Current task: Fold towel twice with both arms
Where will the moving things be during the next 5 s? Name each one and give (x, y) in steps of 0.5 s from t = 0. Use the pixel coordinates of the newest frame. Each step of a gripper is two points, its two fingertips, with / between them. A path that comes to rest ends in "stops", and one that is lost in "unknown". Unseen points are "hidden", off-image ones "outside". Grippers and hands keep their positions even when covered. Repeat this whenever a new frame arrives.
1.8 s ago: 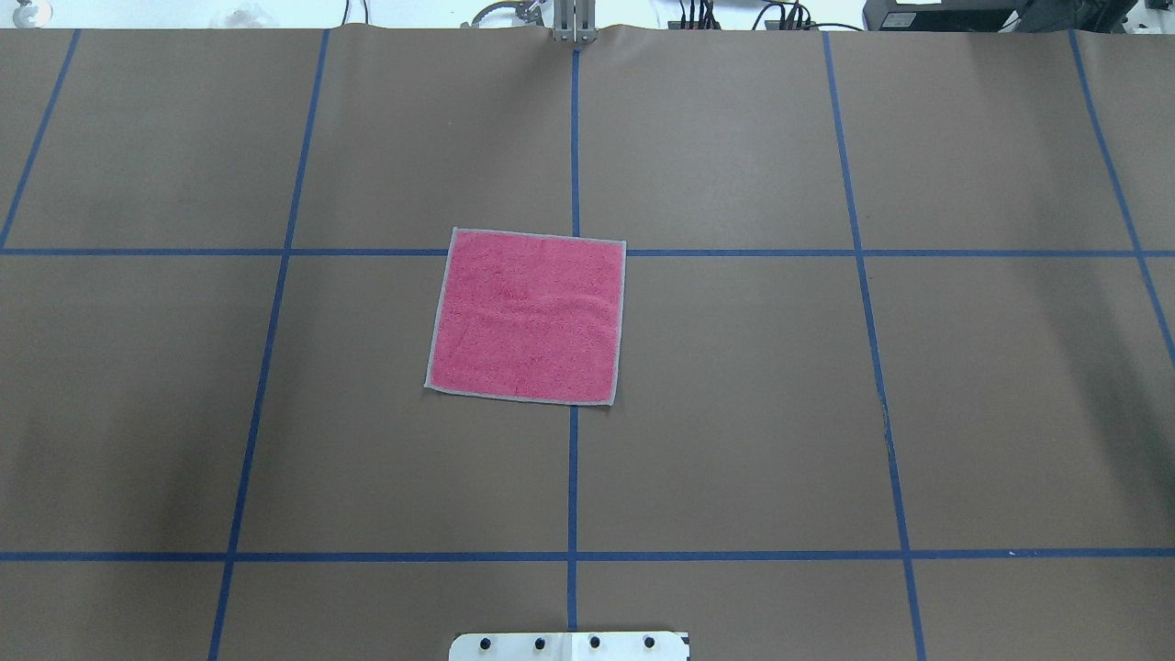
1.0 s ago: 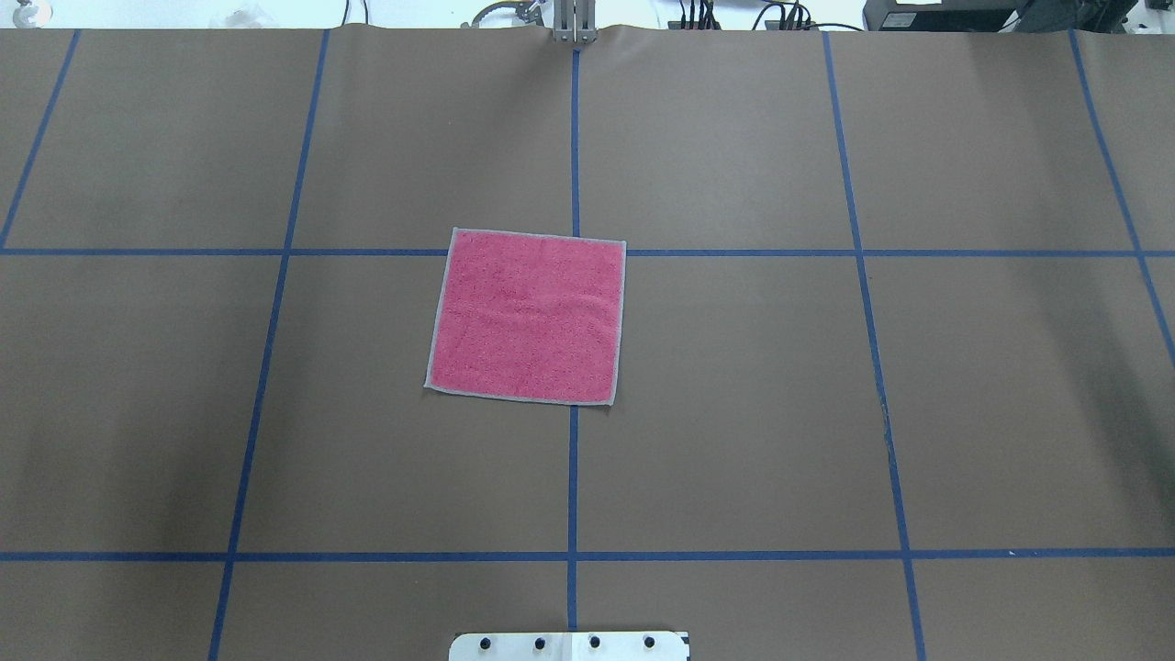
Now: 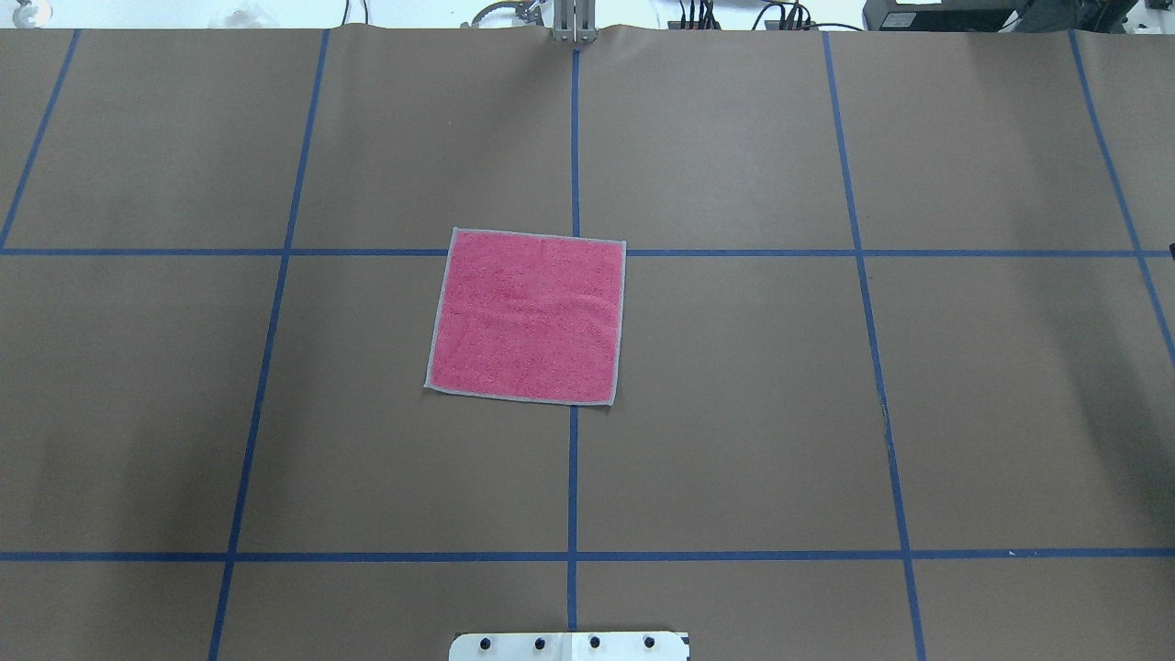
robot's right gripper: (1168, 254)/outside (1068, 242)/(1133, 260) (839, 236)/(907, 271) (652, 310)/(714, 355) (588, 334)/(638, 387) (576, 350)/(618, 401) (579, 359)/(618, 407) (586, 368)/(620, 409) (592, 381)/(611, 404) (602, 393)/(602, 394) (619, 387)/(620, 387)

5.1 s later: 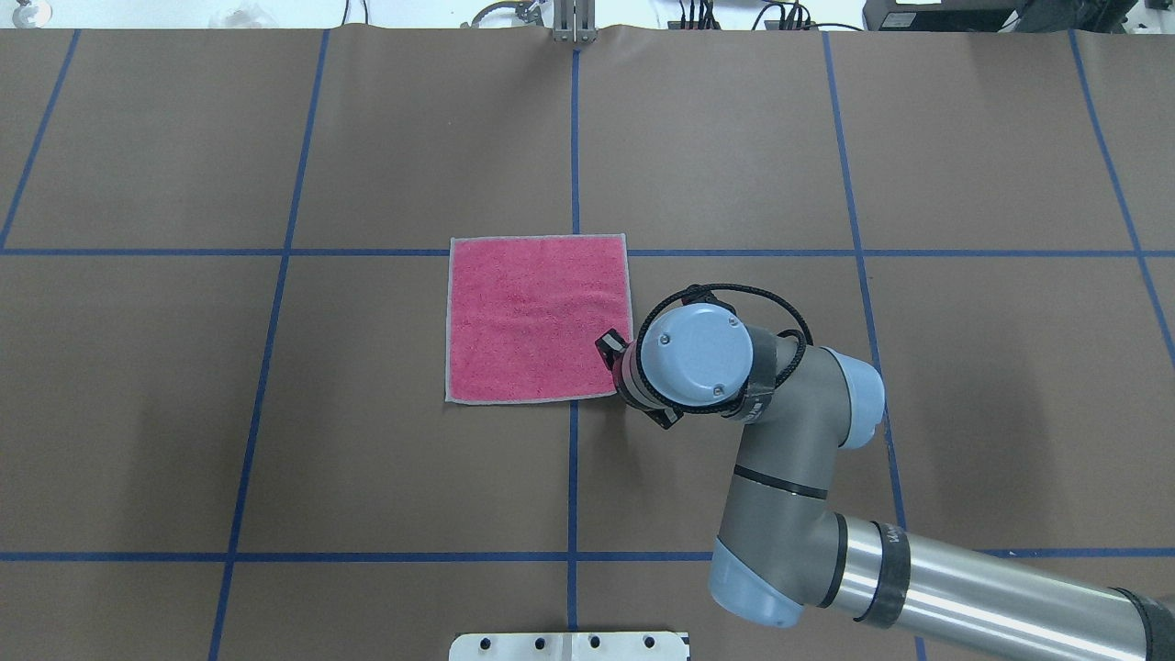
pink and grey towel: (540, 319) (556, 326) (571, 338) (587, 351) (597, 360) (598, 362) stops
robot's left gripper: outside (19, 204)/(91, 186) (143, 215)/(214, 188) (262, 245)/(329, 210) (379, 312)/(440, 268) (448, 401)/(504, 357) (467, 455)/(521, 416) (479, 468)/(524, 437) (490, 466)/(529, 439) (514, 455)/(529, 445) (526, 444)/(527, 444)
robot's right gripper: (625, 385)/(626, 386) (670, 370)/(670, 370) (697, 368)/(697, 368) (685, 407)/(686, 407) (677, 433)/(677, 434) (681, 436)/(681, 436) (689, 439)/(689, 439) stops

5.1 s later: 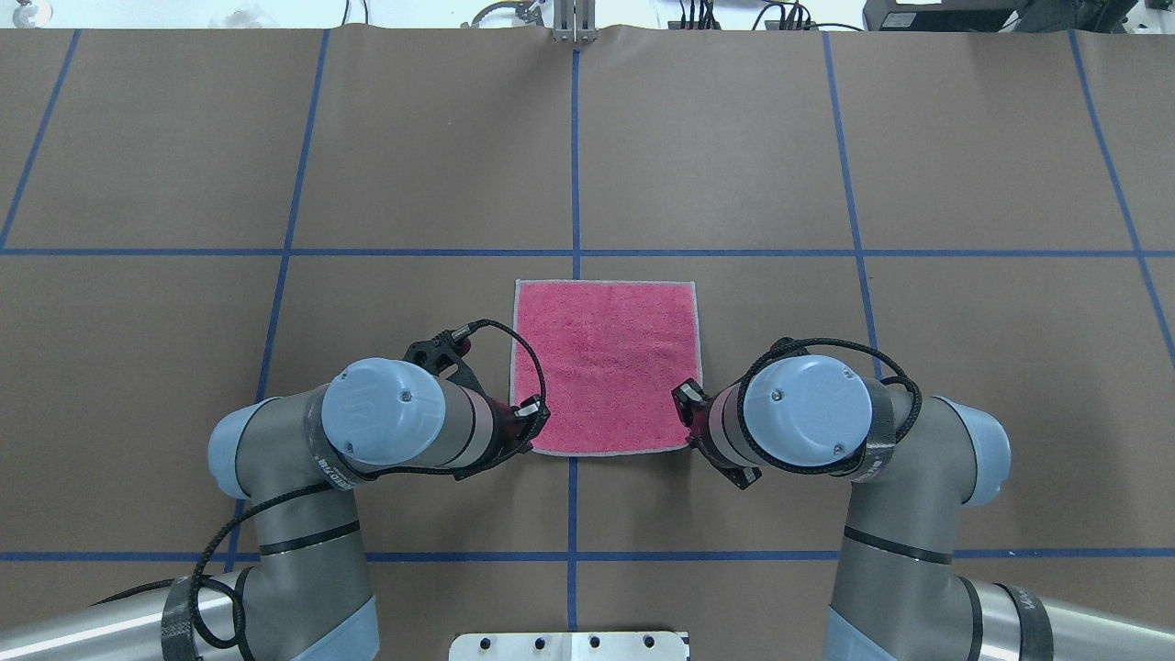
pink and grey towel: (604, 367) (605, 353) (605, 342) (603, 333) (601, 323) (600, 319) stops
robot's left gripper: (528, 443)/(528, 443) (536, 406)/(537, 406) (537, 337)/(537, 337) (533, 304)/(534, 304) (529, 292)/(529, 291) (526, 291)/(526, 291) (524, 285)/(524, 284) (523, 282)/(523, 282) (515, 284)/(527, 273) (491, 287)/(538, 245) (485, 276)/(534, 229)
robot's right gripper: (694, 439)/(694, 439) (695, 415)/(695, 416) (686, 376)/(686, 376) (687, 334)/(687, 334) (675, 305)/(675, 305) (675, 294)/(675, 294) (676, 285)/(676, 285) (672, 277)/(673, 277) (672, 275)/(674, 278) (659, 246)/(684, 296) (672, 274)/(705, 335)

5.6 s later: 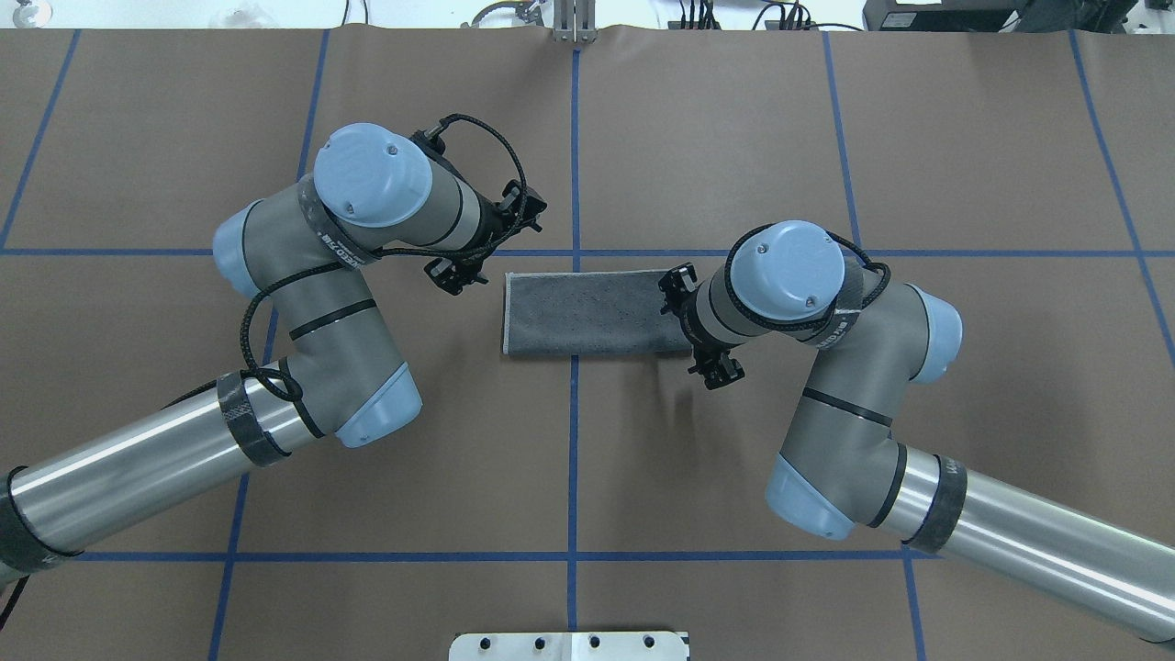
pink and grey towel: (599, 312) (599, 312) (599, 312) (596, 312) (591, 313) (589, 333) (589, 360) (583, 402) (580, 422) (578, 437) (578, 437)
robot's left gripper: (484, 275)/(534, 228) (485, 276)/(534, 229) (485, 275)/(534, 228) (486, 275)/(534, 227) (486, 271)/(535, 223) (493, 265)/(544, 215) (499, 268)/(550, 216) (500, 267)/(553, 215) (503, 267)/(556, 214) (500, 268)/(553, 215) (479, 282)/(532, 230)
robot's right gripper: (668, 311)/(696, 369) (674, 312)/(695, 360) (678, 317)/(696, 358) (685, 338)/(686, 339) (680, 337)/(680, 338) (664, 382)/(664, 383) (642, 439)/(643, 440) (618, 469)/(619, 471) (607, 489)/(607, 490) (593, 499)/(595, 504) (588, 462)/(612, 513)

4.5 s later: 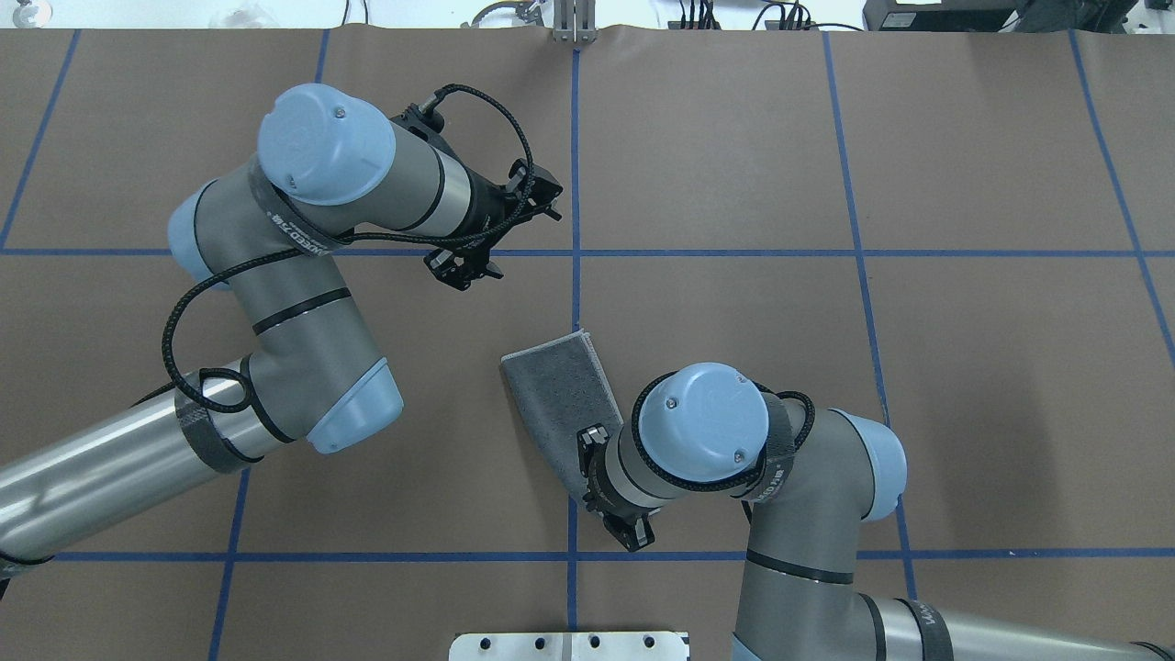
pink and grey towel: (578, 437) (578, 437) (578, 437) (578, 437) (578, 437) (578, 437) (580, 437) (581, 437) (577, 426) (566, 399) (553, 349)
robot's left gripper: (500, 268)/(553, 215) (478, 282)/(532, 230) (459, 308)/(512, 258) (468, 342)/(521, 296) (482, 360)/(530, 320) (493, 373)/(527, 348) (498, 377)/(522, 359) (508, 372)/(516, 366) (517, 363)/(517, 362) (523, 319)/(523, 318) (525, 269)/(526, 268)
robot's right gripper: (592, 499)/(595, 504) (589, 461)/(612, 512) (644, 337)/(680, 405) (709, 256)/(753, 316) (730, 238)/(775, 294) (733, 238)/(778, 294) (735, 239)/(779, 295) (737, 239)/(781, 294) (741, 235)/(785, 290) stops

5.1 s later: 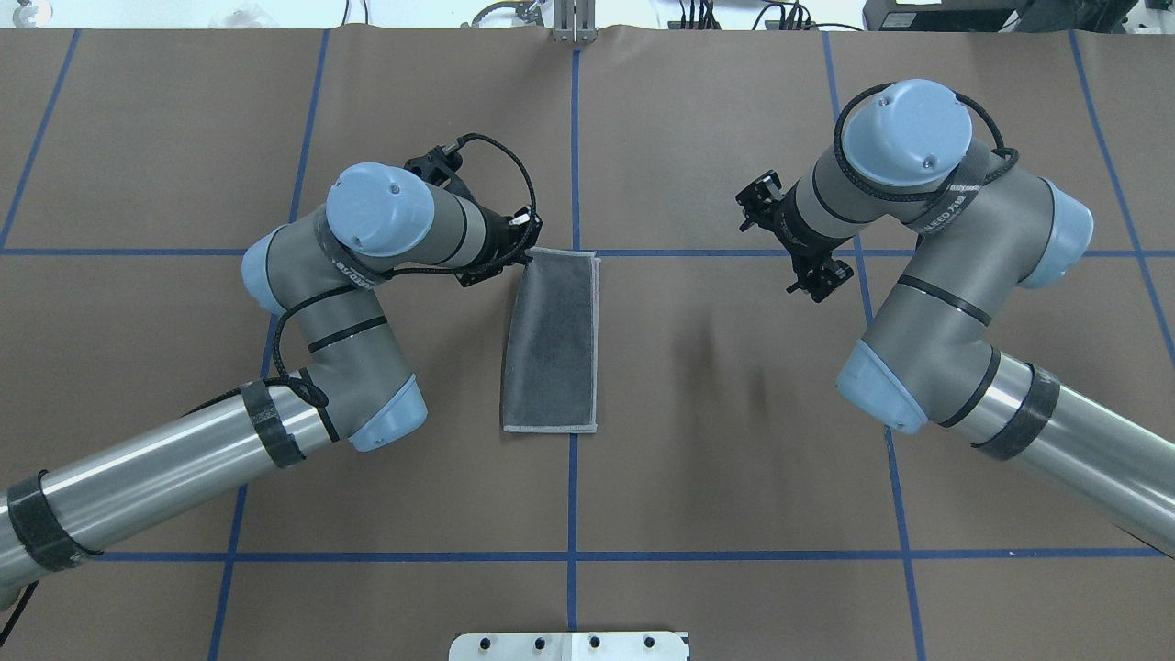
pink and grey towel: (551, 342) (551, 335) (551, 334) (551, 334) (551, 334) (551, 334) (551, 334) (552, 324) (552, 309) (550, 280) (558, 259)
robot's left gripper: (524, 261)/(527, 259) (501, 259)/(535, 232) (453, 322)/(496, 287) (481, 399)/(515, 371) (493, 427)/(520, 406) (499, 426)/(515, 413) (511, 418)/(511, 418) (524, 410)/(525, 410) (534, 319)/(534, 319) (550, 239)/(550, 238) (567, 200)/(567, 199)
robot's right gripper: (748, 231)/(791, 286) (753, 226)/(798, 280) (779, 230)/(831, 278) (798, 236)/(854, 281) (797, 238)/(854, 282) (797, 239)/(854, 283) (802, 240)/(858, 285) (803, 241)/(860, 285) stops

